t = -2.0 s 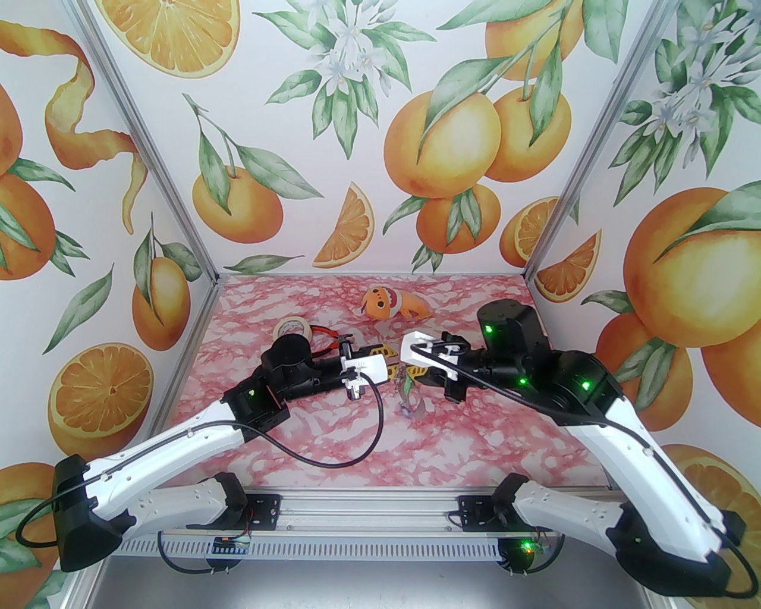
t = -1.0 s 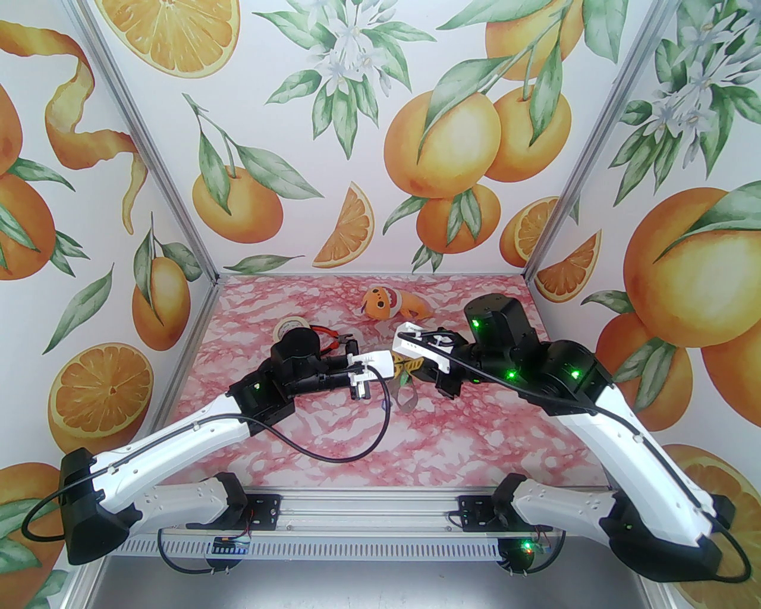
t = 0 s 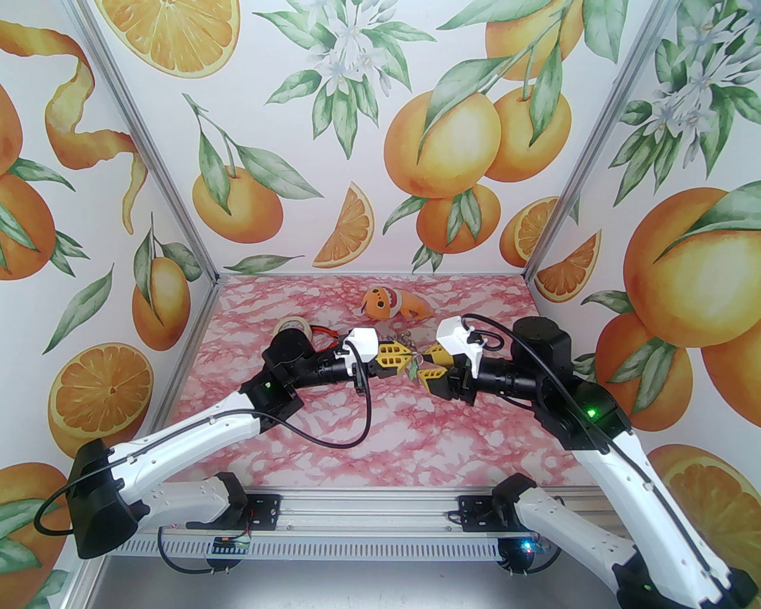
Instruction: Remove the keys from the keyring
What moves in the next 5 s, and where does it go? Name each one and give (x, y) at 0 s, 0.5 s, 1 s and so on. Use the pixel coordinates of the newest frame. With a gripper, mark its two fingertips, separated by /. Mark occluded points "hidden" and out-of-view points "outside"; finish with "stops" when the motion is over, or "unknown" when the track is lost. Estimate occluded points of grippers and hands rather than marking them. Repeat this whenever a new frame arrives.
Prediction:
metal keyring holder plate: (407, 356) (411, 379) (415, 379) (414, 370) (417, 385) (414, 370) (415, 370) (405, 377) (411, 378) stops
key with blue tag: (404, 370) (409, 396) (415, 398) (414, 383) (405, 424) (408, 381) (413, 384) (405, 396) (402, 391) (399, 387) (404, 393)
left gripper: (414, 352)/(413, 357) (417, 351)/(416, 356) (417, 350)/(416, 354) (417, 347)/(416, 352) (419, 349)/(417, 353) (417, 346)/(416, 351) (415, 346)/(414, 353) (394, 340)/(396, 360) (400, 344)/(402, 360) (407, 348)/(407, 360) (412, 350)/(411, 354)
right gripper: (419, 373)/(424, 352) (430, 355)/(433, 335) (429, 345)/(430, 327) (428, 353)/(432, 338) (423, 349)/(425, 333) (419, 347)/(421, 341) (417, 349)/(419, 345) (409, 356)/(410, 352) (408, 356)/(409, 352) (408, 356)/(409, 352) (415, 355)/(418, 346)

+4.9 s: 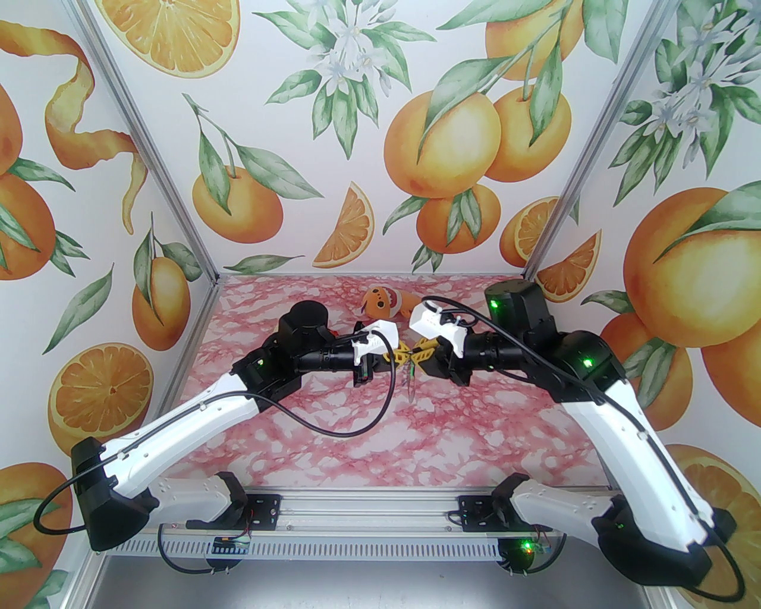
metal keyring holder plate: (411, 379) (417, 372) (419, 358) (420, 350) (420, 350) (414, 356) (411, 355) (413, 349) (417, 341) (418, 339) (428, 333)
key with green tag: (413, 370) (409, 352) (411, 350) (417, 344) (416, 343) (413, 347) (411, 349) (413, 349) (417, 342) (416, 347) (420, 356)
key with blue tag: (404, 390) (402, 403) (404, 378) (403, 364) (425, 374) (406, 382) (398, 377) (424, 372) (412, 356) (408, 361) hidden
left gripper: (411, 352)/(410, 357) (415, 339)/(414, 343) (417, 337)/(416, 340) (416, 331)/(415, 334) (416, 329)/(415, 333) (416, 333)/(415, 336) (416, 334)/(415, 338) (416, 332)/(415, 336) (417, 331)/(415, 335) (418, 333)/(417, 336) (421, 342)/(420, 346)
right gripper: (411, 357)/(413, 350) (430, 345)/(442, 333) (419, 350)/(422, 345) (422, 337)/(424, 333) (425, 334)/(428, 331) (416, 342)/(420, 338) (414, 343)/(417, 339) (414, 338)/(417, 334) (417, 334)/(420, 330) (418, 336)/(421, 333) (424, 345)/(426, 342)

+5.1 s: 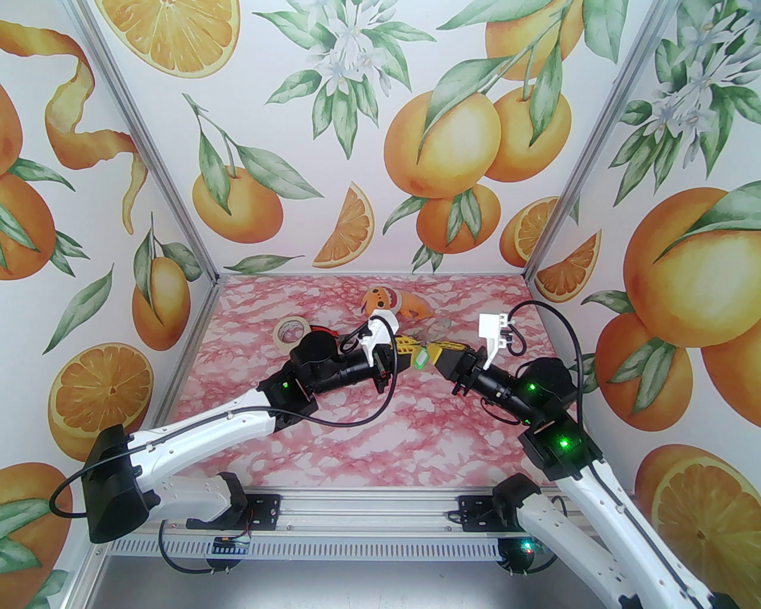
metal keyring holder plate: (430, 332) (430, 331) (427, 343) (423, 356) (420, 369) (426, 360) (430, 352) (426, 346) (426, 343) stops
key with green tag: (421, 358) (426, 356) (423, 355) (420, 355) (417, 354) (421, 347) stops
left gripper: (422, 345)/(421, 349) (423, 345)/(422, 349) (423, 343)/(423, 347) (423, 340)/(423, 345) (423, 338)/(423, 343) (424, 333)/(424, 337) stops
right gripper: (426, 347)/(427, 344) (428, 347)/(429, 344) (432, 352)/(434, 348) (435, 357)/(438, 352) (439, 362)/(442, 357) (434, 351)/(437, 346) (428, 343)/(432, 338) (423, 345)/(425, 339) (423, 339)/(425, 334) (425, 332)/(428, 328) (425, 330)/(427, 327)

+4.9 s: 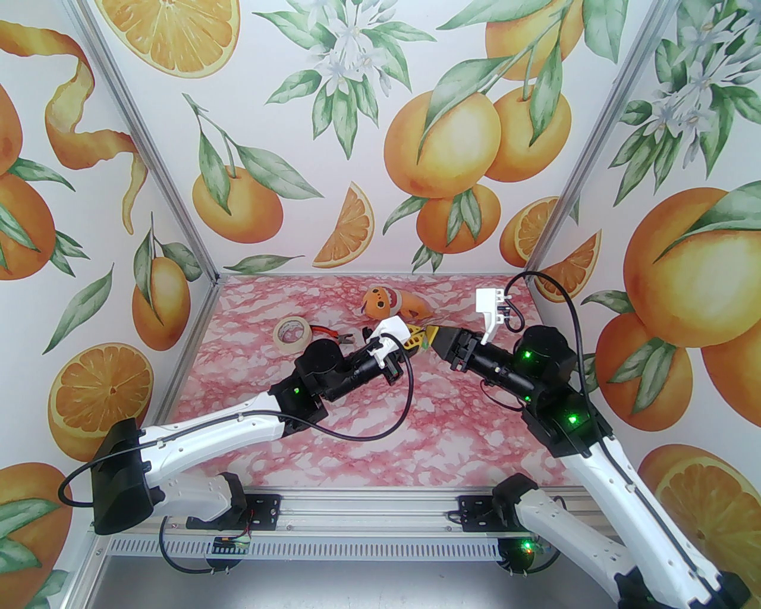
metal keyring holder plate: (426, 338) (429, 337) (440, 335) (451, 334) (456, 334) (458, 340) (442, 371) (442, 369) (436, 355) (420, 363) (414, 360)
key with green tag: (424, 343) (424, 341) (428, 348) (431, 354) (435, 357) (436, 355) (438, 356) (439, 353) (434, 346) (417, 347) (411, 354)
key with blue tag: hidden hidden hidden hidden hidden hidden (428, 395) (426, 383) (423, 371) (406, 373) (413, 390)
left gripper: (424, 329)/(426, 334) (424, 328)/(426, 333) (427, 337)/(427, 342) (429, 346)/(429, 350) (431, 349)/(431, 354) (434, 348)/(434, 353) (438, 347)/(438, 352) (439, 344)/(439, 349) (434, 337)/(435, 344) (406, 335)/(415, 356) (392, 338)/(400, 364)
right gripper: (424, 331)/(427, 327) (426, 329)/(428, 326) (430, 341)/(432, 337) (435, 352)/(436, 349) (438, 358)/(439, 355) (441, 357)/(442, 354) (441, 358)/(442, 354) (442, 356)/(444, 352) (438, 346)/(439, 343) (420, 341)/(421, 338) (414, 348)/(415, 344)

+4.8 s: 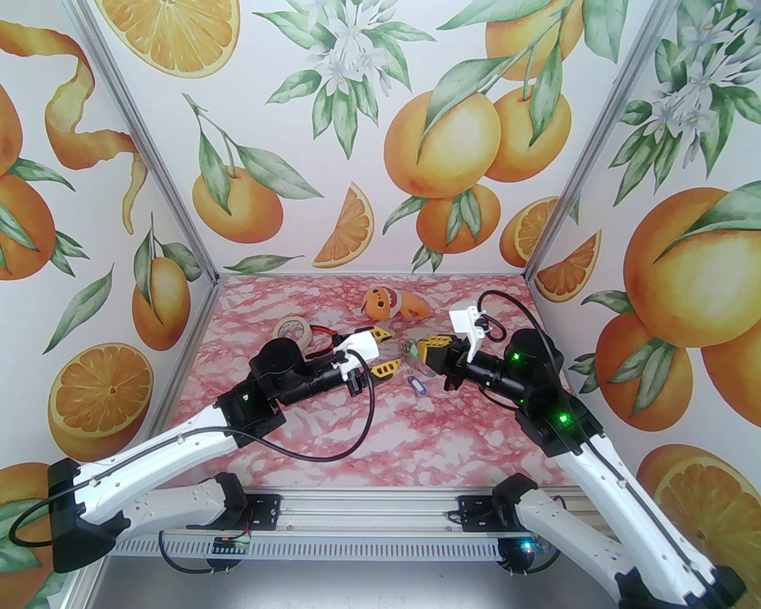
metal keyring holder plate: (416, 358) (411, 363) (405, 368) (406, 369) (406, 368) (406, 370) (409, 373) (412, 375) (400, 377) (397, 378) (404, 388)
key with green tag: (413, 351) (408, 358) (405, 365) (406, 366) (407, 365) (411, 367) (412, 367) (414, 367) (411, 365) stops
key with blue tag: (417, 385) (406, 397) (390, 399) (397, 390) (403, 388) (402, 396) (405, 405) (409, 413) (396, 401) (399, 398) (406, 419)
left gripper: (392, 335)/(402, 360) (392, 343)/(398, 369) (397, 348)/(398, 372) (401, 353)/(401, 366) (402, 356)/(402, 361) (405, 354)/(405, 359) (407, 352)/(405, 357) (407, 349)/(405, 354) (402, 349)/(403, 357) (394, 348)/(397, 363) (396, 352)/(397, 370)
right gripper: (416, 345)/(417, 341) (411, 352)/(412, 348) stops

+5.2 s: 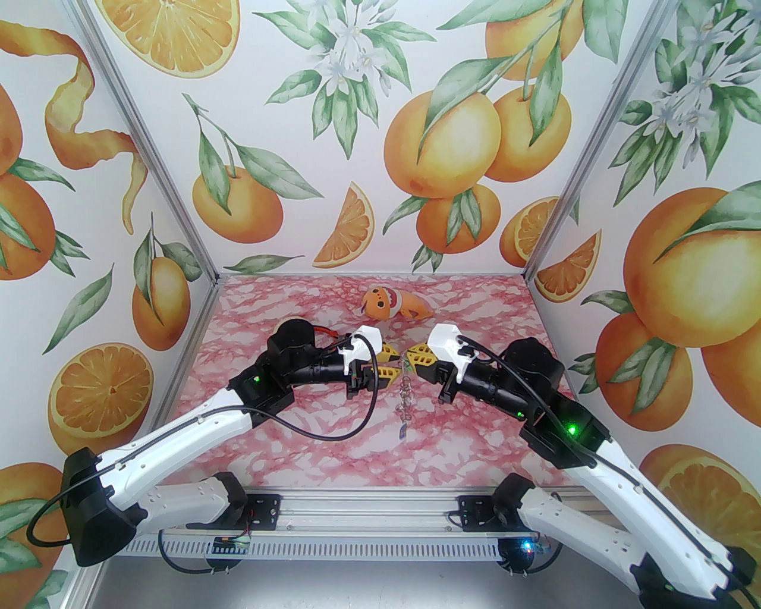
metal keyring holder plate: (405, 395) (401, 371) (370, 444) (364, 459) (364, 459) (365, 450) (352, 416) (343, 396) stops
key with green tag: (405, 363) (402, 369) (348, 483) (337, 506) (337, 505) (344, 494) (345, 460) (346, 441) stops
key with blue tag: (403, 431) (394, 381) (398, 417) (398, 425) (398, 425) (400, 423) (374, 398) (359, 382) stops
left gripper: (400, 354)/(400, 373) (400, 351)/(400, 366) (377, 357)/(382, 371) (366, 412)/(371, 424) (378, 457)/(382, 469) (378, 441)/(381, 448) (359, 415)/(361, 422) (346, 409)/(349, 417) (344, 428)/(347, 439) (344, 425)/(346, 434) (344, 423)/(346, 432)
right gripper: (407, 354)/(408, 351) (407, 353)/(408, 350) (413, 350)/(415, 346) (406, 392)/(410, 385) (412, 409)/(414, 402) (414, 404)/(416, 397) (404, 413)/(407, 405) stops

